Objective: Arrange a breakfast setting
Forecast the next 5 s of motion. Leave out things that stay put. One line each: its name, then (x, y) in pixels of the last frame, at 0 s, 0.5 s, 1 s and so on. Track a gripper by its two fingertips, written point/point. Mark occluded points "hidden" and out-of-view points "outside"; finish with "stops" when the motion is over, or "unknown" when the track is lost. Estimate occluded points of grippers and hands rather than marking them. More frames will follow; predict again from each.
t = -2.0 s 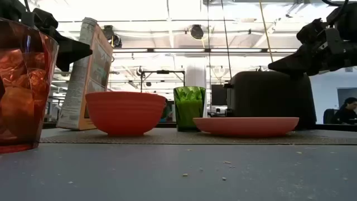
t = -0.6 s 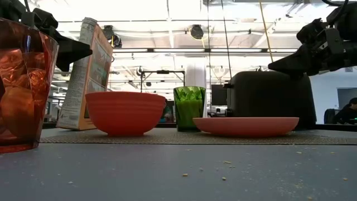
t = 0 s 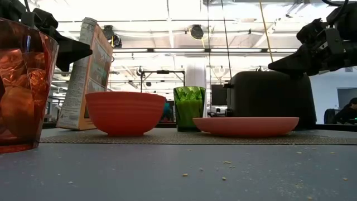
robot's left gripper: (92, 52)/(90, 48) (92, 51)/(90, 46) (92, 49)/(90, 43) (85, 41)/(79, 33) (82, 32)/(74, 21) (88, 22)/outside outside outside (78, 19)/(79, 2) (75, 42)/(79, 30) (80, 56)/(89, 50)

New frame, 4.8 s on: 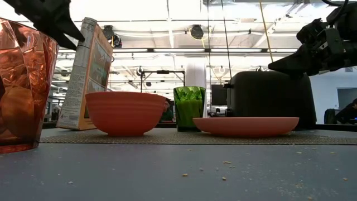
orange cereal box: (85, 76) (85, 76) (84, 76) (87, 76) (91, 77) (95, 78) (112, 61) (129, 44) (146, 27) (156, 22) (191, 8)
robot's left gripper: (79, 52)/(86, 44) (80, 59)/(92, 55) (80, 59)/(93, 56) (81, 58)/(94, 55) (84, 57)/(90, 56) (86, 57)/(88, 56) (94, 49)/(95, 49) (113, 18)/(113, 18) (118, 2)/(118, 2) outside outside
robot's right gripper: (271, 70)/(271, 70) (271, 70)/(271, 70) (271, 70)/(271, 70) (271, 70)/(271, 70) (271, 70)/(271, 70) (271, 70)/(271, 70) (271, 70)/(271, 70) (268, 53)/(268, 53) (271, 27)/(267, 39) (270, 26)/(265, 47) (270, 12)/(260, 34)

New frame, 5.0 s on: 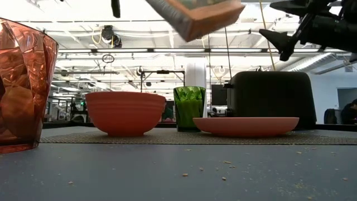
orange cereal box: (191, 8) (202, 4) (201, 4) (201, 3) (200, 3) (200, 3) (200, 3) (197, 14) (195, 25) (195, 27) (198, 24)
robot's left gripper: outside outside outside outside outside outside outside (131, 10)/(129, 0) (108, 41)/(106, 33) stops
robot's right gripper: (270, 12)/(260, 34) (256, 4)/(246, 27) outside/(228, 18) outside/(214, 3) outside outside outside outside/(225, 7) (248, 20)/(241, 33) (262, 32)/(252, 45) (266, 21)/(254, 36)

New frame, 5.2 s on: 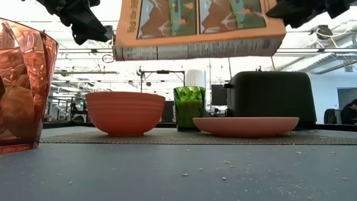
orange cereal box: (199, 23) (199, 29) (198, 25) (189, 32) (189, 34) (188, 31) (188, 27) (189, 29) (190, 31) (191, 40) (191, 37)
robot's right gripper: (266, 11)/(254, 25) (265, 19)/(253, 31) (264, 8)/(252, 21) (259, 18)/(248, 30) (258, 8)/(246, 21) (258, 9)/(246, 21) (258, 6)/(247, 19) (260, 17)/(249, 28) (256, 12)/(245, 23) stops

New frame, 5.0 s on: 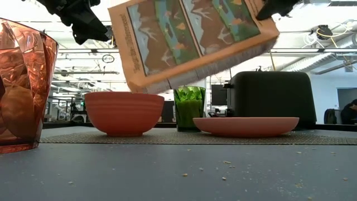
orange cereal box: (191, 37) (186, 30) (191, 37) (187, 30) (187, 29) (187, 28) (187, 29) (187, 31) (187, 33) (187, 31) (187, 30)
robot's right gripper: (257, 14)/(246, 26) (253, 10)/(243, 21) (259, 13)/(247, 25) (257, 7)/(246, 20) (257, 6)/(245, 18) (261, 10)/(249, 22) (254, 3)/(242, 15) (261, 13)/(249, 24) (257, 10)/(246, 22) (257, 9)/(246, 20) (256, 7)/(244, 19)

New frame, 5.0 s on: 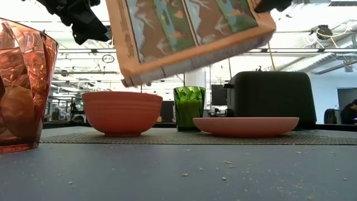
orange cereal box: (187, 30) (187, 29) (186, 29) (194, 40) (192, 36) (185, 29) (184, 31) (184, 31) (185, 32) (183, 29) (180, 24)
robot's left gripper: (108, 41)/(107, 33) (108, 41)/(107, 33) (108, 41)/(107, 33) (108, 41)/(107, 33) (108, 41)/(107, 33) (108, 41)/(107, 33) (108, 41)/(107, 32) (108, 41)/(107, 33) (96, 52)/(95, 45) stops
robot's right gripper: (256, 7)/(244, 19) (258, 10)/(247, 21) (258, 13)/(247, 24) (252, 5)/(241, 16) (253, 7)/(242, 18) outside/(242, 8) (250, 1)/(240, 13) stops

